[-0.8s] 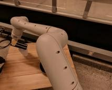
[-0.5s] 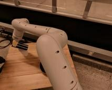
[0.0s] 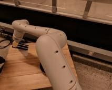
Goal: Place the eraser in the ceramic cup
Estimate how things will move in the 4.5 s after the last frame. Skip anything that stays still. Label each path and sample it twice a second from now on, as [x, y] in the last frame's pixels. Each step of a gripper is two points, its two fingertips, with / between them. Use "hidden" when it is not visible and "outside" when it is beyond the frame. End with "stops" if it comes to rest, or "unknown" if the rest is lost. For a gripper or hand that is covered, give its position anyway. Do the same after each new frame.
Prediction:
black and white striped eraser: [20, 46] [17, 43] [15, 41] [17, 42] [18, 44] [18, 45] [18, 46] [18, 46] [23, 48] [25, 49]
robot's right gripper: [15, 46]/[15, 45] [14, 45]/[14, 44] [9, 41]/[9, 40] [11, 41]/[11, 41] [12, 42]/[13, 41] [13, 43]/[13, 42] [12, 46]/[13, 41] [11, 48]/[14, 41] [11, 48]/[14, 41] [11, 49]/[14, 41]

